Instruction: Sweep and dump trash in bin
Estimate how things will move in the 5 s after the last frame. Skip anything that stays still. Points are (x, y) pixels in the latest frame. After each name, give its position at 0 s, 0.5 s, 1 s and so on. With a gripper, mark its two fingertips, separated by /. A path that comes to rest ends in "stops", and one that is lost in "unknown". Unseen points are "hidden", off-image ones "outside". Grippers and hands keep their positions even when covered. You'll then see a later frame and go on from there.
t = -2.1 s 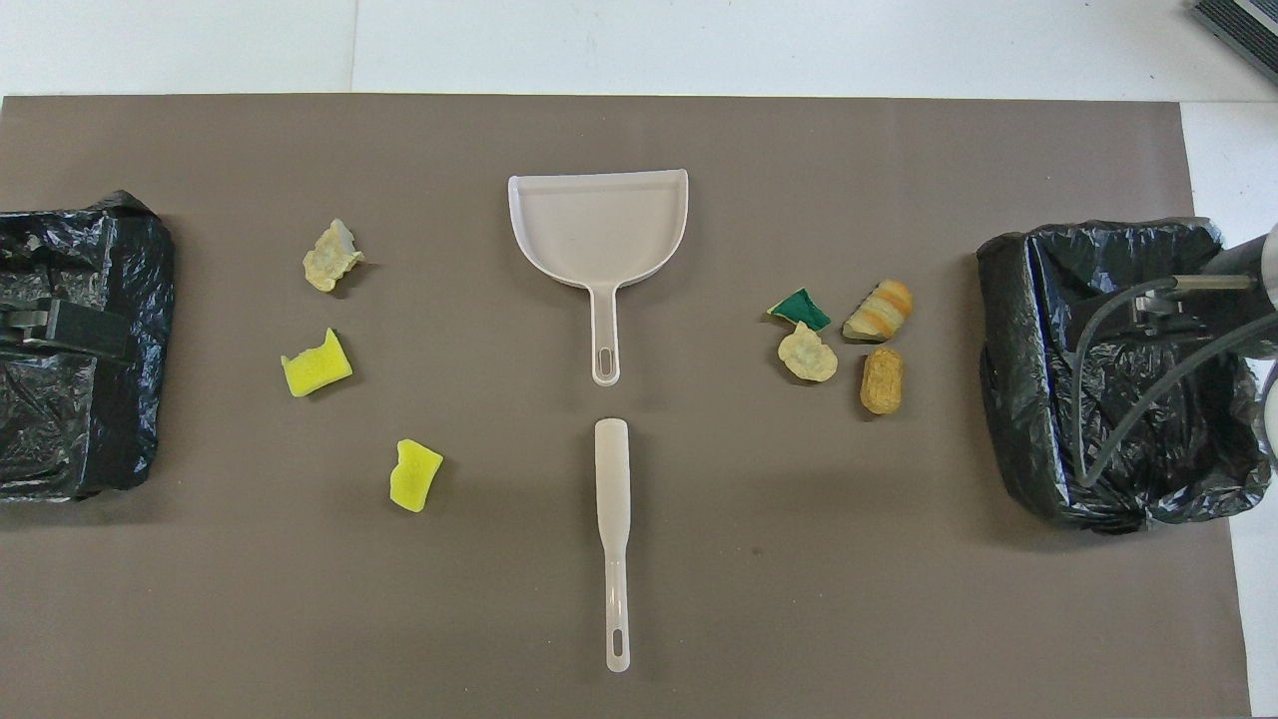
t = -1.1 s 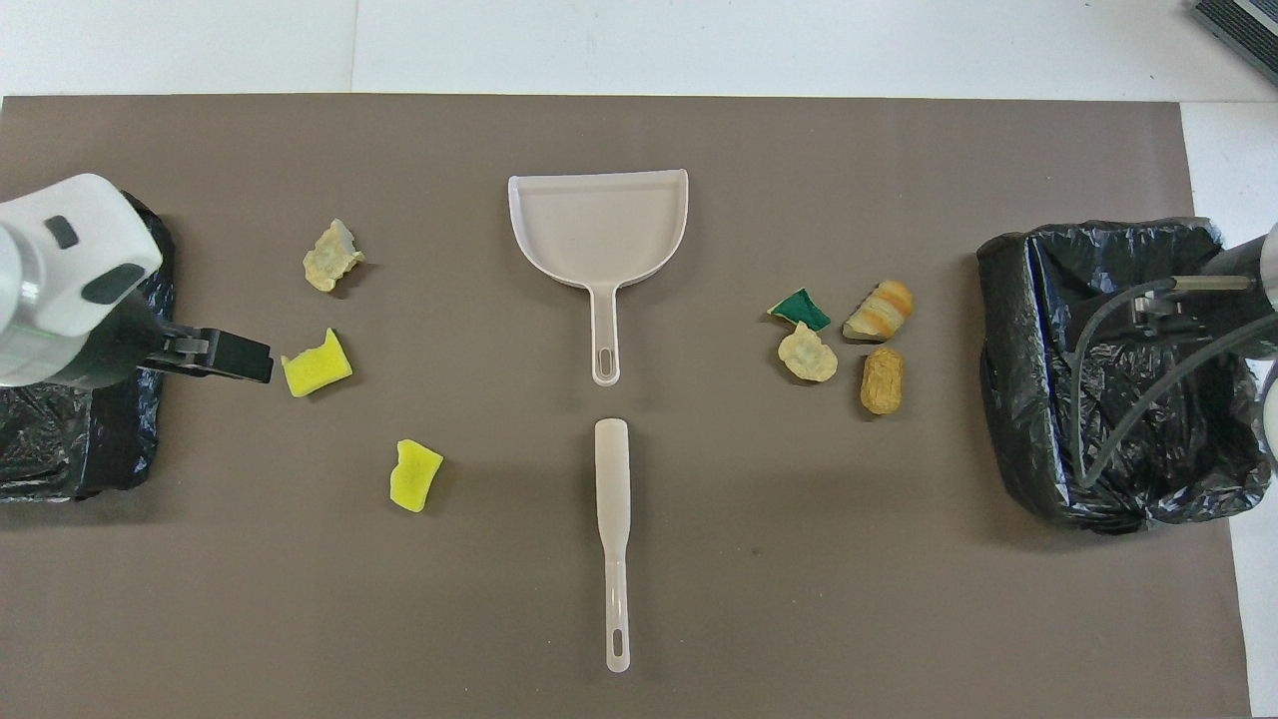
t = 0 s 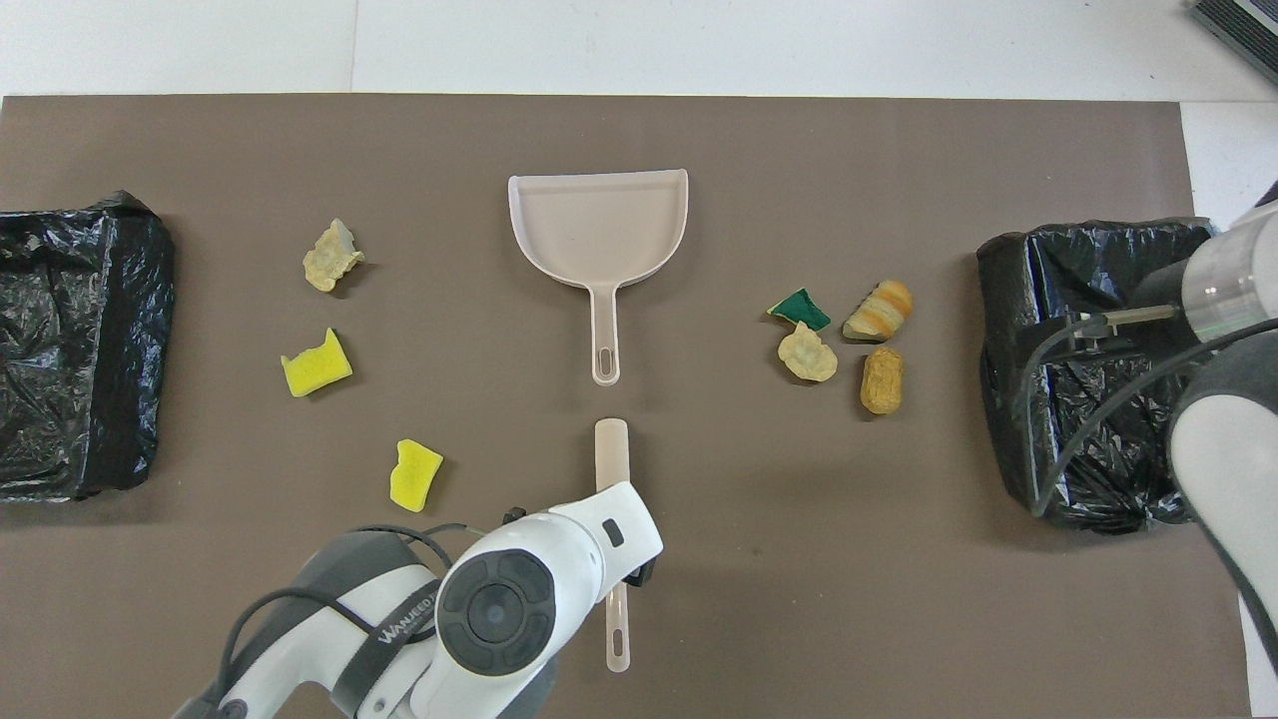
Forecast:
beige dustpan: (599, 240) (599, 240) (599, 240) (599, 240) (599, 240) (599, 240) (599, 240) (609, 240) (619, 239) (617, 274) (601, 348)
beige hand brush: (615, 535) (615, 535) (617, 537) (481, 505) (309, 439) (232, 338) (258, 256) (342, 330) (350, 386) (288, 391) (234, 419)
striped bread piece: (332, 256) (332, 256) (332, 256) (332, 256) (332, 256) (332, 256) (333, 258) (402, 330) (433, 383) (427, 376) (425, 373)
jagged yellow sponge piece: (317, 365) (317, 365) (317, 365) (317, 365) (317, 365) (317, 365) (318, 366) (324, 376) (336, 389) stops
robot's left gripper: (626, 544)/(551, 521) (649, 594)/(580, 574) (618, 585)/(598, 580) (497, 565)/(473, 563) (318, 488)/(293, 490) (212, 390)/(189, 384) (230, 300)/(212, 288) (303, 370)/(289, 356) (330, 438)/(314, 424) (272, 439)/(249, 434) (231, 476)/(206, 479)
robot's right gripper: (1117, 349)/(1019, 356) (897, 308)/(813, 317) (775, 303)/(693, 298) (682, 318)/(606, 308) (646, 334)/(574, 327) (629, 344)/(576, 343) (620, 337)/(586, 338) (622, 337)/(598, 337) (648, 336)/(623, 341) (698, 342)/(677, 357) (706, 388)/(692, 410)

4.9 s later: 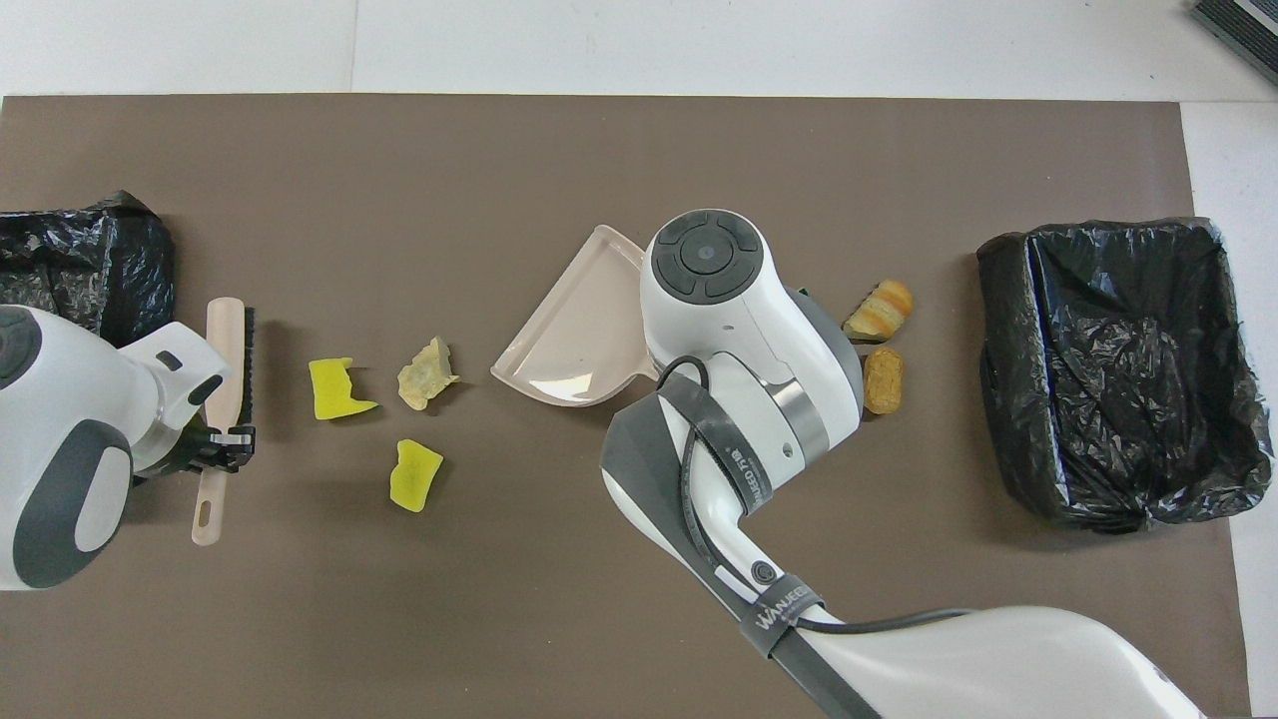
beige dustpan: (599, 332) (607, 400) (583, 425) (579, 429) (576, 425) (576, 423) (577, 425) (578, 424) (582, 421) (590, 420) (595, 421)
beige hand brush: (220, 411) (280, 443) (386, 427) (484, 452) (479, 462) (428, 497) (402, 536) (414, 520) (450, 491) (503, 493) (540, 511)
striped bread piece: (425, 373) (425, 373) (482, 365) (565, 383) (589, 383) (591, 382) (591, 383) (590, 381) (591, 377) (600, 375) (605, 376)
jagged yellow sponge piece: (338, 391) (338, 391) (435, 383) (530, 420) (561, 432) (570, 433) (571, 435) (571, 434) (575, 432) (591, 435) (607, 442)
yellow sponge piece with green backing: (413, 473) (413, 473) (413, 473) hidden hidden hidden (413, 473) (447, 443) (492, 424) hidden (562, 436)
robot's left gripper: (228, 462)/(204, 464) (290, 488)/(267, 492) (386, 469)/(365, 467) (482, 499)/(462, 492) (494, 513)/(473, 508) (456, 527)/(433, 536) (428, 583)/(409, 597) (431, 565)/(409, 570) (453, 542)/(433, 537) (479, 528)/(458, 521) (526, 552)/(504, 544)
robot's right gripper: (699, 381)/(684, 402) (723, 434)/(712, 458) (701, 458)/(692, 482) (696, 458)/(687, 482) (690, 455)/(681, 480) (693, 451)/(685, 475) (694, 449)/(686, 474) (697, 445)/(691, 470) (695, 440)/(689, 466) (713, 430)/(708, 454) (713, 429)/(709, 453)

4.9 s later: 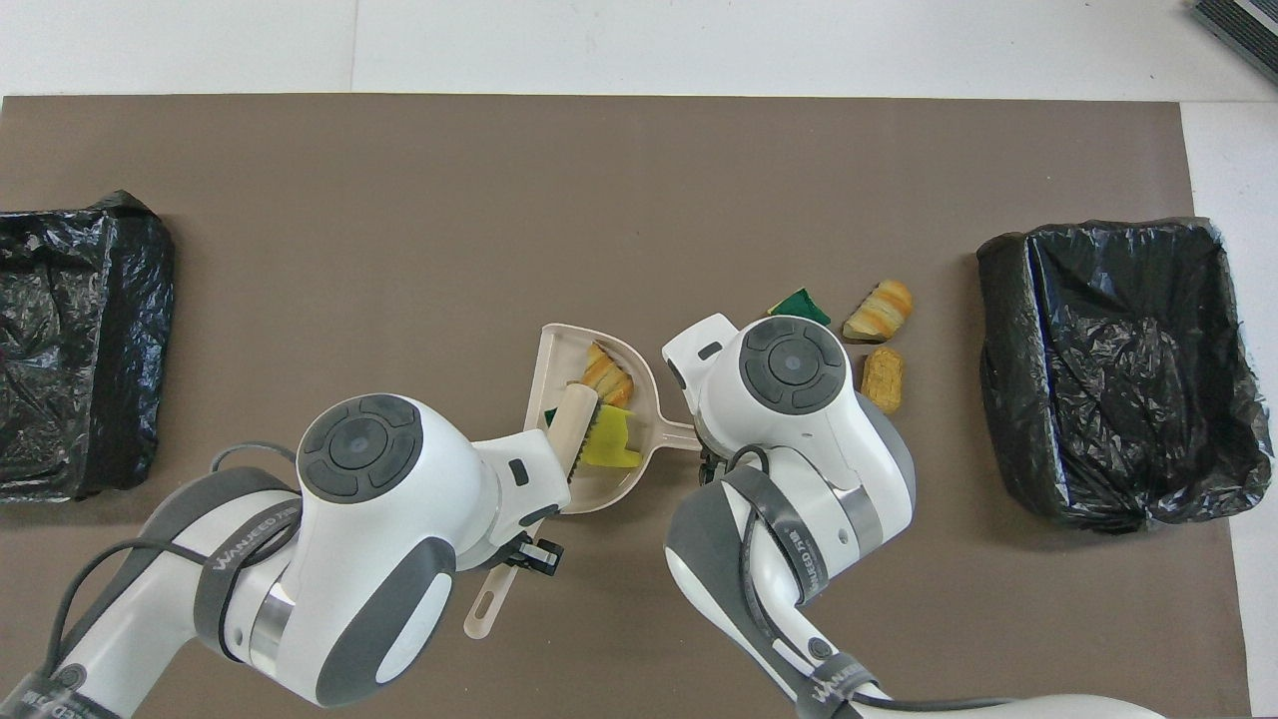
beige dustpan: (595, 421) (595, 421) (595, 423) (595, 423) (596, 419) (593, 396) (623, 355) (791, 344) (1000, 369) (1169, 392) (1260, 398)
beige hand brush: (537, 503) (549, 534) (530, 582) (533, 572) (495, 519) (443, 481) (442, 494) (524, 558) (547, 576) stops
striped bread piece: (605, 375) (603, 379) (603, 381) (605, 382) (606, 377) (602, 354) (629, 313) (777, 302) (972, 322) (1133, 340) (1225, 348)
jagged yellow sponge piece: (607, 439) (607, 450) (597, 460) (605, 461) (605, 454) (597, 430) (626, 390) (789, 375) (994, 390) (1163, 412) (1251, 417)
yellow sponge piece with green backing: (561, 433) (565, 444) (554, 467) (567, 475) (571, 472) (563, 449) (587, 408) (755, 402) (960, 425) (1127, 446) (1219, 452)
robot's left gripper: (526, 554)/(505, 546) (541, 575)/(518, 567) (519, 642)/(497, 634) (533, 623)/(509, 616) (531, 592)/(506, 587) (427, 514)/(403, 516) (459, 543)/(435, 546) (539, 599)/(516, 603) (566, 622)/(529, 628) (517, 507)/(439, 524) (419, 388)/(338, 394)
robot's right gripper: (713, 429)/(709, 454) (713, 429)/(708, 454) (713, 430)/(709, 454) (714, 431)/(710, 455) (715, 431)/(711, 456) (710, 408)/(704, 433) (747, 375)/(741, 400) (916, 340)/(916, 367) (1136, 351)/(1141, 379) outside outside

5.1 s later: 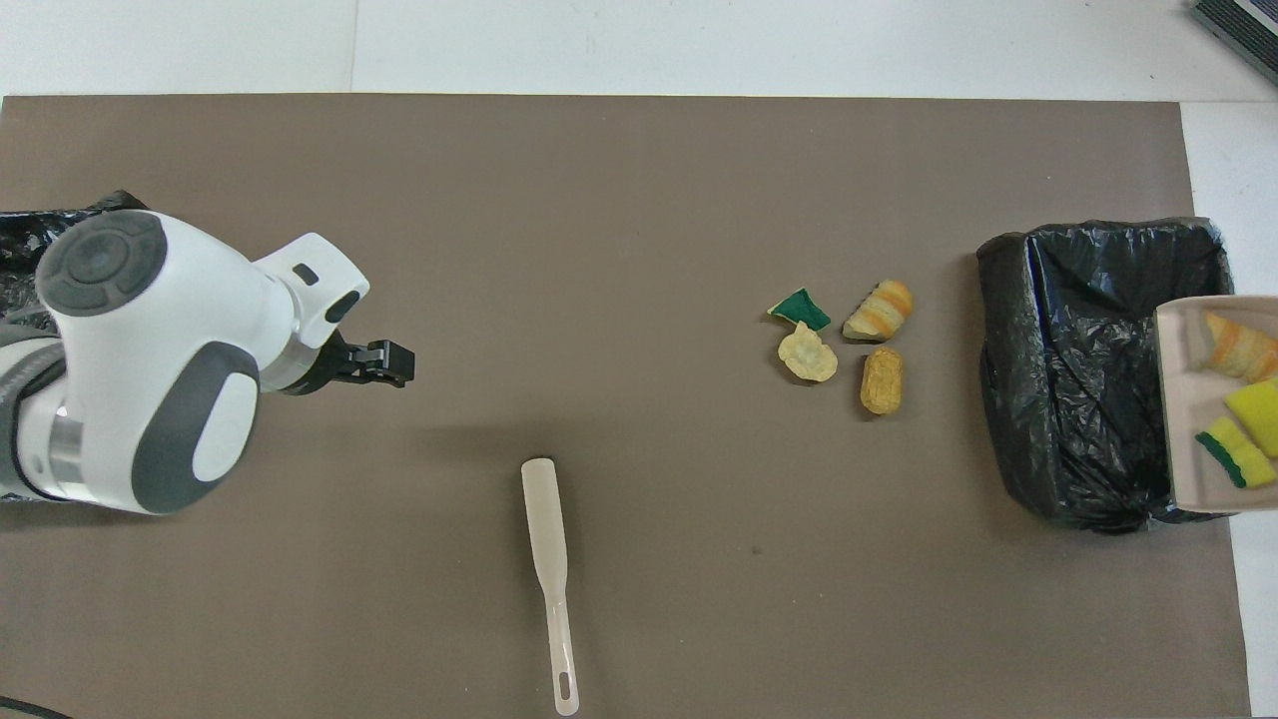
beige dustpan: (1276, 399) (1276, 385) (1276, 370) (1276, 358) (1274, 359) (1174, 330) (1026, 272) (905, 233) (764, 220) (634, 238) (582, 273)
striped bread piece: (1242, 350) (1152, 346) (1062, 342) (1058, 342) (1058, 342) (1058, 342) hidden (1058, 342) hidden (1058, 342) (1058, 342)
jagged yellow sponge piece: (1268, 417) (1262, 398) (1256, 378) (1186, 389) (1164, 364) hidden (1162, 362) hidden hidden (1162, 362) (1162, 362)
yellow sponge piece with green backing: (1236, 453) (1195, 449) (1154, 446) (1152, 445) (1152, 445) (1152, 445) (1152, 445) hidden (1152, 445) stops
robot's left gripper: (394, 374)/(311, 377) (278, 341)/(185, 337) (268, 341)/(168, 332) (211, 350)/(100, 340) (212, 354)/(101, 342) (215, 350)/(105, 338) (178, 345)/(67, 339) stops
robot's right gripper: outside outside outside outside outside outside (1194, 305)/(1181, 335) (1019, 332)/(993, 349) (810, 328)/(781, 332) (662, 344)/(635, 344) (598, 376)/(572, 375)

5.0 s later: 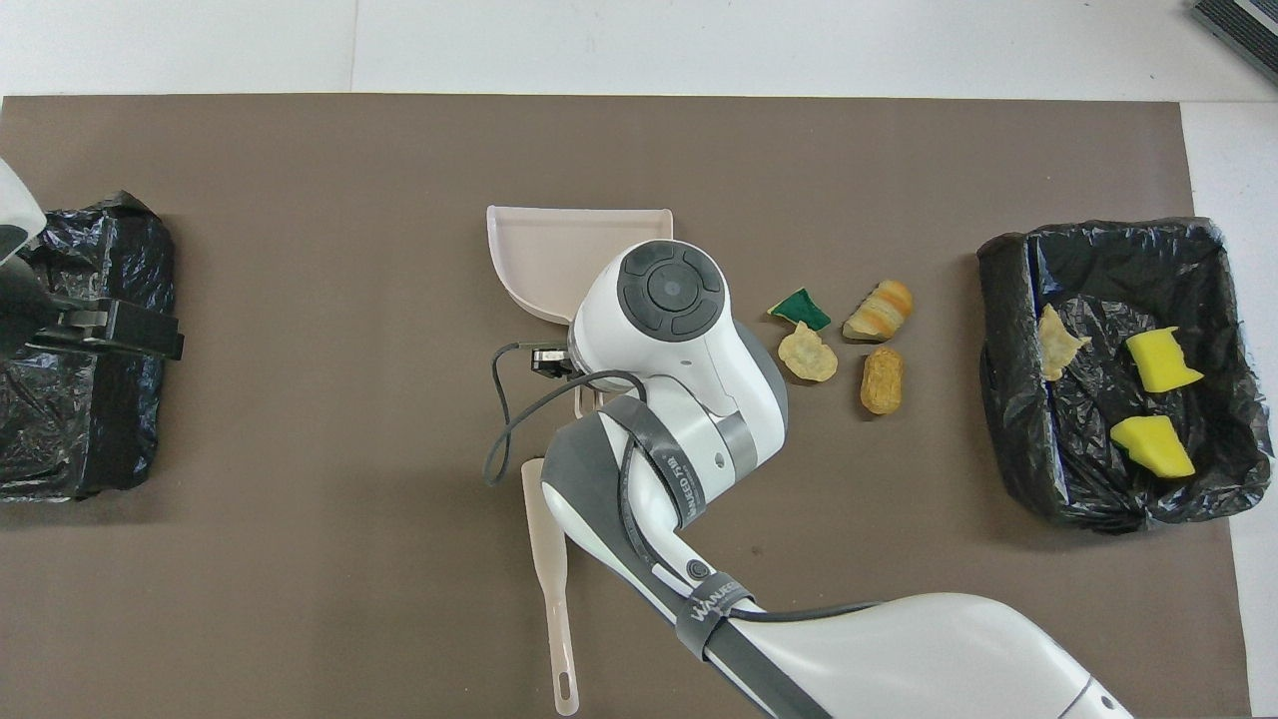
robot's left gripper: (170, 344)/(58, 339) (170, 344)/(58, 339) (170, 344)/(58, 339) (170, 344)/(58, 339) (170, 344)/(58, 339) (170, 344)/(58, 339) (197, 351)/(85, 341) (354, 403)/(251, 382) (527, 363)/(442, 351) (617, 367)/(542, 362) (629, 383)/(565, 379)
robot's right gripper: (598, 374)/(572, 373) (596, 375)/(571, 373) (598, 375)/(569, 371) (657, 356)/(579, 349) (890, 311)/(799, 312) (1084, 300)/(983, 302) (1176, 325)/(1073, 315) (1183, 342)/(1078, 333) (1186, 343)/(1081, 334) (1173, 347)/(1070, 339) (1077, 361)/(984, 359)

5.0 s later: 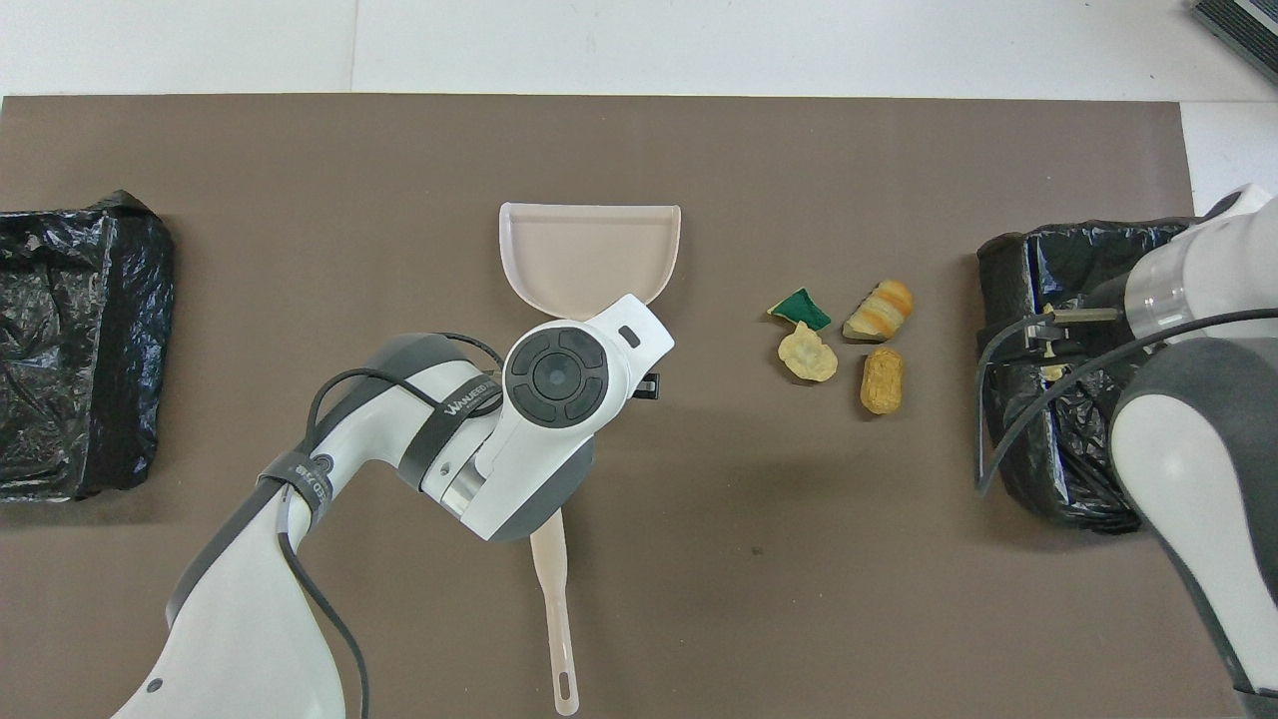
beige dustpan: (589, 272) (566, 246) (488, 194) (404, 199) (364, 267) (354, 310) (359, 315) (378, 304) (411, 305) (437, 304) (478, 302)
beige hand brush: (551, 577) (551, 577) (551, 577) (551, 577) (551, 577) (551, 577) (557, 569) (581, 521) (599, 506) (628, 475) (745, 412)
robot's left gripper: (627, 383)/(566, 379) (565, 354)/(541, 351) (468, 296)/(443, 289) (324, 291)/(301, 276) (238, 331)/(225, 310) (213, 355)/(207, 330) (216, 360)/(211, 336) (240, 348)/(234, 323) (285, 344)/(280, 320) (302, 345)/(297, 320) (358, 349)/(351, 325)
robot's right gripper: (1073, 361)/(980, 359) (905, 351)/(822, 350) (790, 417)/(710, 415) (650, 555)/(569, 558) (595, 644)/(519, 655) (590, 636)/(544, 644) (575, 636)/(554, 641) (602, 580)/(580, 583) (609, 569)/(587, 573) (640, 541)/(618, 543) (752, 469)/(729, 468)

